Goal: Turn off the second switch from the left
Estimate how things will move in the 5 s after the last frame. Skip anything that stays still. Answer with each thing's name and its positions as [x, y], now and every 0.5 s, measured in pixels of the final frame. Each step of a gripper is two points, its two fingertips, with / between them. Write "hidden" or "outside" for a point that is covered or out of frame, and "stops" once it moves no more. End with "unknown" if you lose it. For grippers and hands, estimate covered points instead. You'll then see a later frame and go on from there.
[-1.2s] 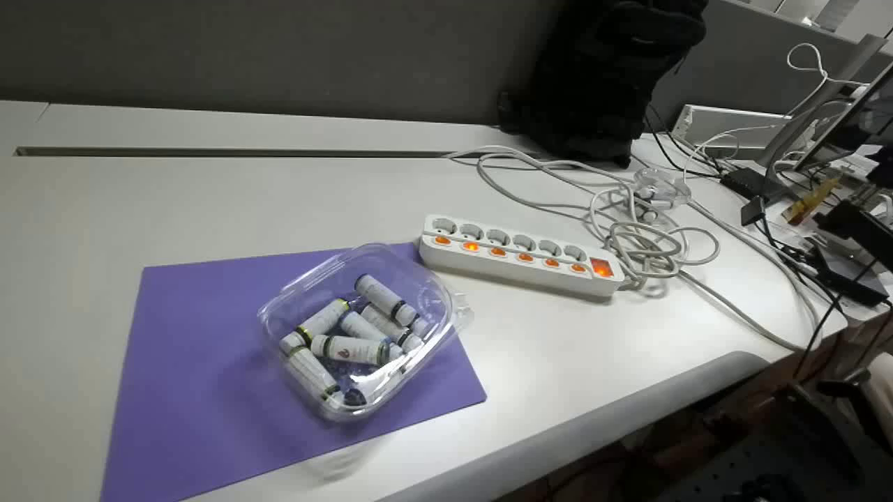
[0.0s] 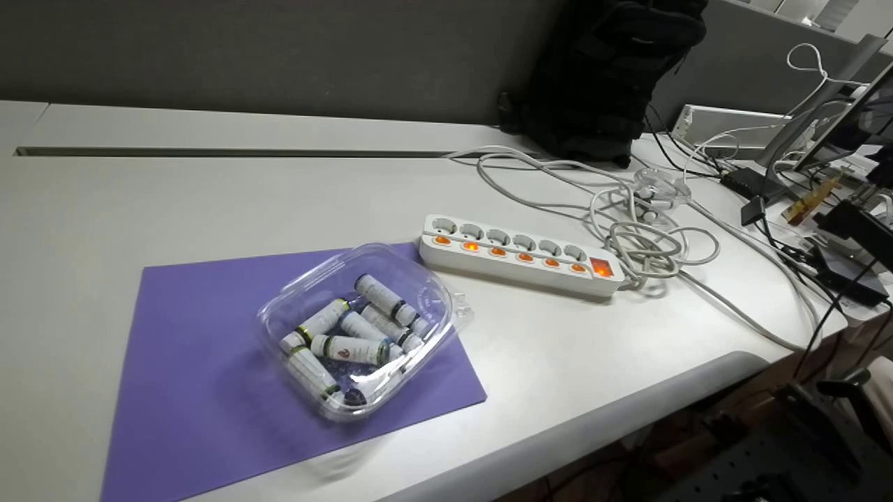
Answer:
black robot gripper: outside outside [499, 94]/[568, 106] [515, 158]/[549, 164] [519, 187]/[527, 190] [516, 187]/[523, 190] [508, 201]/[515, 203] [498, 225]/[505, 226] [490, 241]/[497, 243] [483, 246]/[490, 247] [478, 246]/[485, 248]

